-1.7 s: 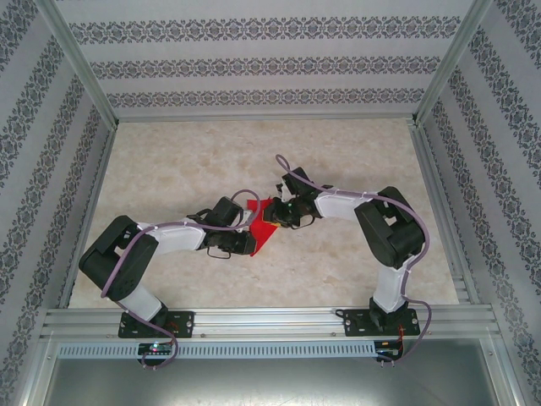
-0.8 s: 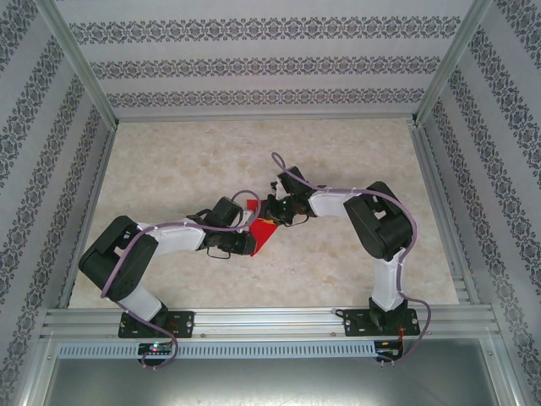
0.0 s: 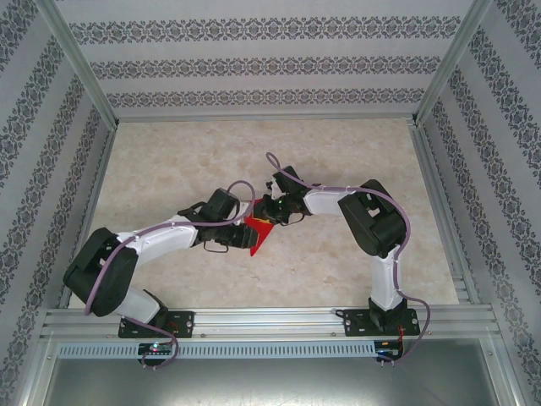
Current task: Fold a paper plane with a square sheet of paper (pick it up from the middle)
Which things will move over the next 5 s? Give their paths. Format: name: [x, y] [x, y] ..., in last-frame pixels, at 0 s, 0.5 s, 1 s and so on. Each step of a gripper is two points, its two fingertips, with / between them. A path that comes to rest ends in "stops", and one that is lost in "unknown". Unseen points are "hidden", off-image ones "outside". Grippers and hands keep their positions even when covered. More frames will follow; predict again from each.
robot's left gripper: [248, 240]/[256, 241] [240, 221]/[250, 220] [245, 224]/[254, 222] [248, 224]/[254, 222] [246, 224]/[252, 222] [249, 225]/[251, 225] stops

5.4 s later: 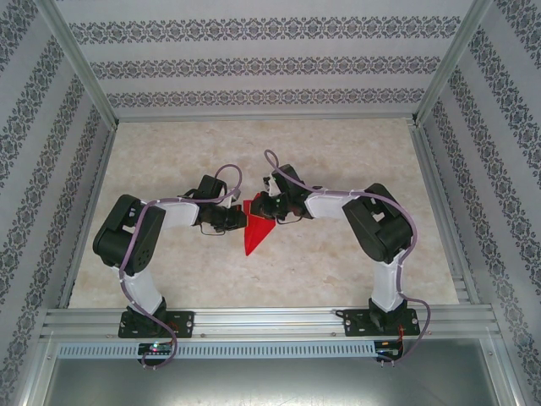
robot's left gripper: [247, 225]/[247, 225] [247, 225]/[247, 225] [247, 224]/[248, 224] [245, 215]/[250, 214] [247, 224]/[250, 224] [249, 233]/[251, 232] [251, 238]/[253, 238] stops
robot's right gripper: [250, 212]/[252, 213] [252, 216]/[254, 217] [254, 217]/[256, 218] [256, 218]/[258, 219] [256, 218]/[258, 219] [256, 219]/[258, 219] [257, 220]/[259, 220] [258, 216]/[259, 217] [258, 217]/[259, 218] [270, 202]/[271, 203] [273, 193]/[275, 194]

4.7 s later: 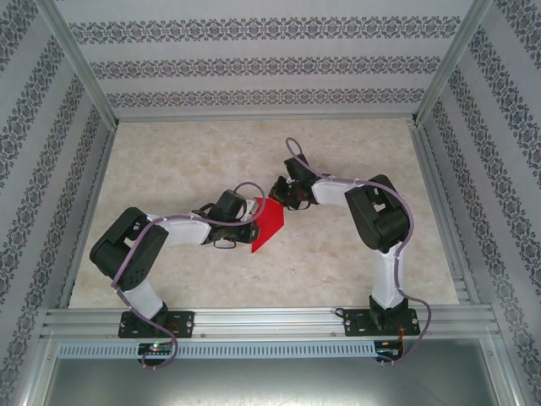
robot's left gripper: [254, 236]/[256, 236] [255, 235]/[256, 236] [257, 233]/[258, 234] [258, 232]/[259, 232] [251, 238]/[255, 239] [253, 239]/[257, 239] [256, 227]/[261, 227] [263, 237]/[266, 236] [259, 244]/[262, 243] [258, 249]/[260, 249] [257, 255]/[259, 255]
robot's right gripper: [272, 197]/[273, 198] [276, 190]/[277, 191] [271, 190]/[272, 191] [267, 213]/[268, 214] stops

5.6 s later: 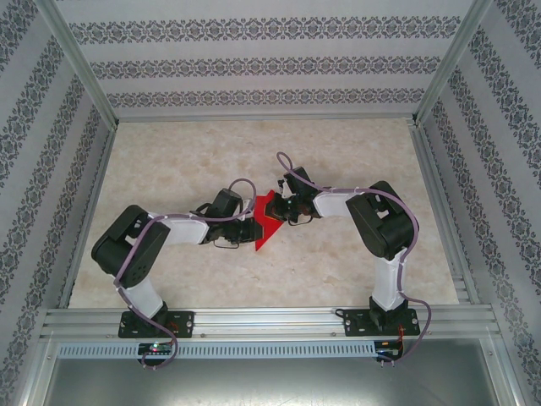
red folded paper: [268, 217] [271, 213] [272, 210] [273, 209] [276, 204] [276, 204] [276, 205] [276, 205] [276, 202] [277, 197] [276, 195]
robot's left gripper: [261, 236]/[263, 235] [261, 238]/[263, 237] [261, 238]/[263, 238] [261, 239]/[263, 239] [261, 239]/[263, 239] [259, 239]/[264, 238] [262, 214]/[272, 215] [267, 215]/[270, 216] [267, 213]/[267, 213] [268, 205]/[268, 205] [266, 206]/[267, 206]
robot's right gripper: [266, 215]/[266, 215] [267, 213]/[268, 214] [274, 199]/[275, 199] [277, 189]/[278, 189] [284, 181]/[285, 182] [286, 174]/[292, 176] [282, 193]/[291, 197] [283, 198]/[291, 203] [279, 195]/[287, 200] [274, 189]/[282, 196] [268, 186]/[274, 193]

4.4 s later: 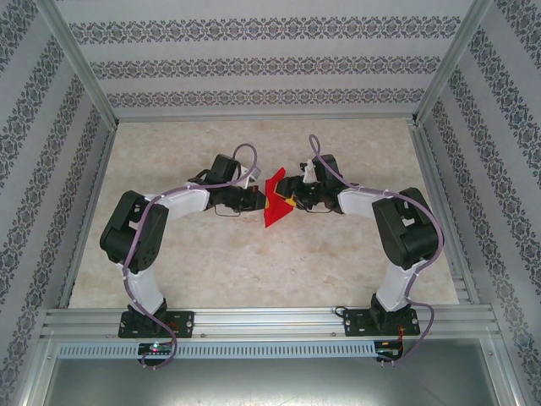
red folded paper: [277, 197] [277, 196] [271, 192] [270, 189] [266, 181] [262, 177] [262, 176] [263, 179] [251, 178] [232, 177] [246, 206]
robot's left gripper: [267, 206]/[268, 206] [267, 206]/[267, 205] [263, 206]/[266, 205] [254, 199]/[266, 195] [247, 209]/[259, 200] [256, 199]/[262, 192] [260, 193]/[262, 191] [260, 195]/[261, 194] [255, 197]/[256, 196] [219, 197]/[222, 197] [230, 217]/[233, 219]
robot's right gripper: [275, 191]/[283, 198] [269, 187]/[275, 194] [269, 186]/[271, 189] [269, 187]/[269, 188] [265, 177]/[265, 177] [262, 173]/[262, 173] [262, 173]/[262, 173] [261, 173]/[262, 175] [265, 176]/[269, 183] [285, 177]/[292, 184] [295, 178]/[303, 185]

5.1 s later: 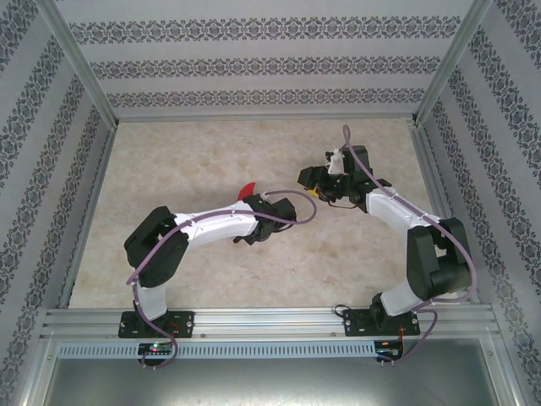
robot's left gripper: [234, 220]/[237, 223] [248, 232]/[261, 246] [236, 220]/[256, 229] [204, 221]/[223, 216] [207, 224]/[225, 218] [209, 225]/[227, 219] [216, 226]/[231, 219] [230, 227]/[240, 220] [241, 226]/[247, 221] [244, 222]/[248, 219] [243, 223]/[244, 223]
robot's right gripper: [297, 180]/[305, 187] [301, 182]/[309, 189] [281, 201]/[288, 205] [242, 221]/[244, 221] [248, 232]/[250, 232] [256, 238]/[257, 238] [256, 238]/[258, 238] [256, 237]/[258, 238] [258, 236]/[259, 236] stops

